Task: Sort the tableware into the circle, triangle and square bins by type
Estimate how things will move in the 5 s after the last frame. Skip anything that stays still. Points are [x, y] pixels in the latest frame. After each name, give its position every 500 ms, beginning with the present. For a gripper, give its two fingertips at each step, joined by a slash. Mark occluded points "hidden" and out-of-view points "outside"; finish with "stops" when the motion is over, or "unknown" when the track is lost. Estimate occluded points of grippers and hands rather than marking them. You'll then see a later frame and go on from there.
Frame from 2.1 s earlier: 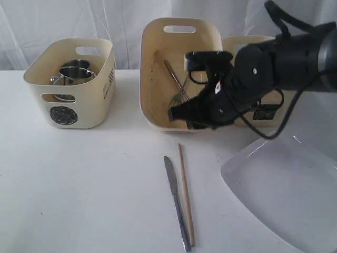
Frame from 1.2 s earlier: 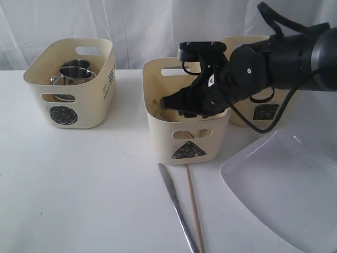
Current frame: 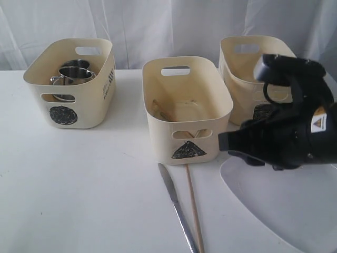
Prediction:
wooden chopstick: [195, 213] [195, 213] [195, 213] [195, 213] [195, 213] [196, 213] [199, 215] [197, 206] [193, 150] [188, 84] [180, 48]
robot's right gripper: [228, 149]/[250, 148] [213, 209]/[231, 208] [190, 218]/[207, 215] [186, 214]/[202, 209] [187, 219]/[203, 213] [192, 222]/[204, 218] [199, 221]/[202, 220] [194, 215]/[197, 214] [182, 160]/[186, 159] [193, 87]/[195, 86] [174, 38]/[177, 38]

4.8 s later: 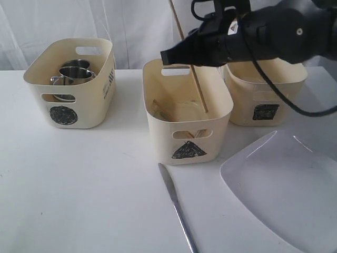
wooden chopstick: [185, 46] [172, 52] [176, 91] [179, 122] stops
robot's right gripper: [182, 51]/[185, 50] [170, 58]/[173, 57] [172, 87]/[175, 86] [171, 91]/[184, 86] [190, 125]/[205, 118] [193, 211]/[209, 202] [180, 222]/[204, 210] [162, 230]/[185, 216] [167, 224]/[188, 211] [181, 215]/[204, 205] [164, 210]/[187, 203]

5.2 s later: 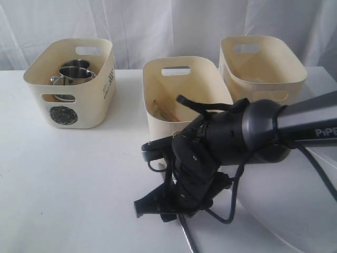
steel table knife: [178, 209] [178, 209] [175, 203] [164, 182] [147, 151] [150, 104] [170, 61] [177, 59] [177, 87] [190, 126] [190, 126]
robot's right gripper: [165, 216]/[187, 208] [173, 221]/[187, 215] [175, 219]/[181, 216] [162, 194]/[169, 191] [145, 160]/[152, 158] [148, 119]/[154, 117] [178, 60]/[185, 58] [176, 69]/[181, 67] [173, 85]/[179, 83] [184, 66]/[186, 66] [225, 108]/[225, 108]

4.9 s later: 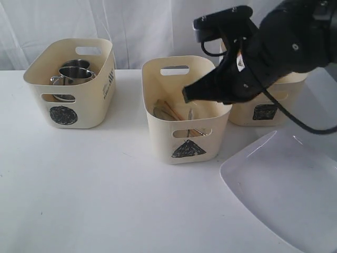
cream bin with triangle mark: [186, 109] [186, 109] [186, 109] [186, 109] [186, 109] [184, 106] [182, 101] [180, 96] stops
wooden chopstick: [184, 123] [184, 123] [184, 123] [184, 123] [184, 122] [182, 118] hidden hidden [180, 106] stops
steel table knife: [190, 126] [190, 126] [190, 126] hidden hidden hidden hidden hidden [185, 110] stops
robot's right gripper: [218, 95]/[218, 95] [231, 136]/[231, 136] [207, 145]/[207, 145] [194, 131]/[194, 131] [190, 134]/[190, 134] [184, 125]/[184, 125] [179, 118]/[179, 118] [185, 114]/[185, 114] [202, 144]/[202, 144] [300, 182]/[300, 182] outside

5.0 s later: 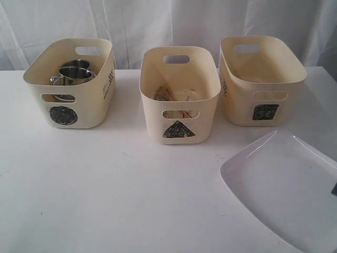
white square plate: [295, 191] [295, 191] [295, 191] [295, 191] [295, 191] [294, 190] [283, 190] [250, 192] [261, 177] [273, 161] [282, 121]
robot's right gripper: outside [336, 236]/outside [331, 240]/outside [325, 239]/outside [309, 242]/outside [304, 233]/[322, 250] [301, 236]/[311, 246] [302, 235]/[306, 239] [318, 205]/[320, 206] [335, 158]/outside outside

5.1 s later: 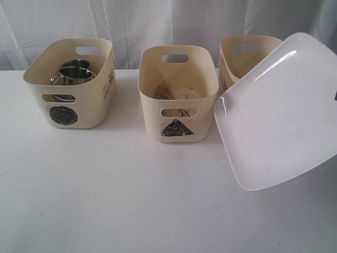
white square plate: [283, 112] [292, 62] [291, 25] [288, 12] [287, 9] [284, 21] [280, 35] [276, 49] [275, 63] [275, 66] [275, 66]
robot's right gripper: outside outside outside outside outside outside outside [306, 4]/[312, 3] outside outside outside

